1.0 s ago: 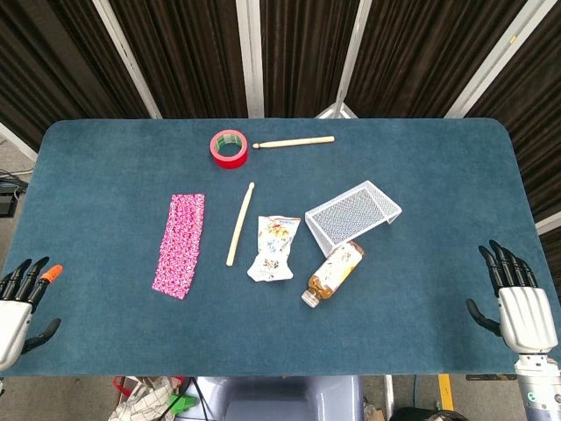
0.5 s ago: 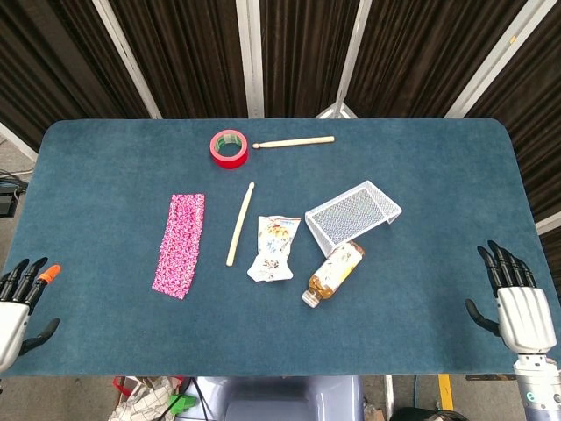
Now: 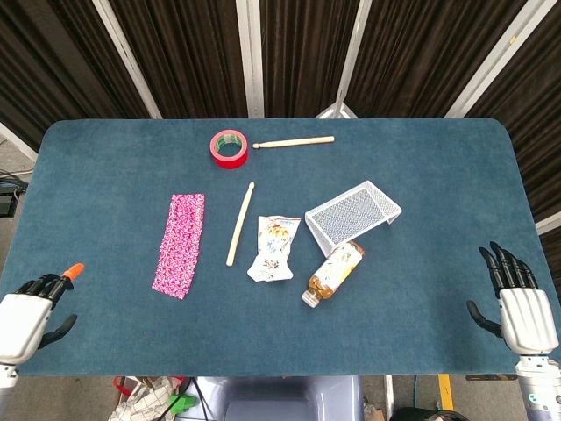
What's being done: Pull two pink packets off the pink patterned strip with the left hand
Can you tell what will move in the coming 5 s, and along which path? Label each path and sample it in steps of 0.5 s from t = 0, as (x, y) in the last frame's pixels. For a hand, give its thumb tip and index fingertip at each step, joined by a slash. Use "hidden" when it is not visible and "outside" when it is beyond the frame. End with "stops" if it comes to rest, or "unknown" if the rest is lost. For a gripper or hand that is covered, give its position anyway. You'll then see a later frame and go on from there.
pink patterned packet: (172, 283) (172, 283) (172, 283) (172, 283) (174, 288) (165, 296) (156, 305) stops
left robot hand: (75, 317)/(82, 266) (105, 297)/(122, 262) (136, 303)/(155, 274) (149, 305)/(167, 280) (157, 311)/(174, 285) (146, 323)/(164, 293) (140, 332)/(155, 303) (139, 316)/(159, 282) (152, 300)/(169, 273) (158, 303)/(174, 275) (149, 303)/(165, 274)
right robot hand: (469, 303)/(481, 248) (469, 303)/(481, 248) (472, 301)/(485, 247) (475, 300)/(489, 246) (477, 300)/(493, 246) (477, 300)/(493, 246) (478, 300)/(494, 246) (474, 301)/(489, 246) (472, 301)/(486, 246) stops

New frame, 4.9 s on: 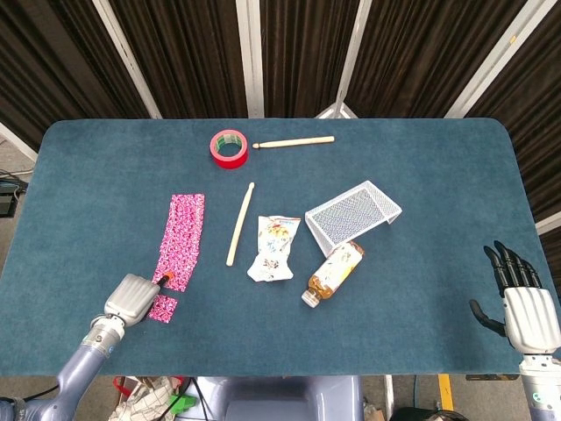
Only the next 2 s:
pink patterned packet: (171, 276) (144, 275) (119, 274) stops
left robot hand: (154, 303)/(171, 275) (126, 303)/(143, 274) (103, 300)/(117, 271) (117, 298)/(132, 261) (80, 316)/(82, 262)

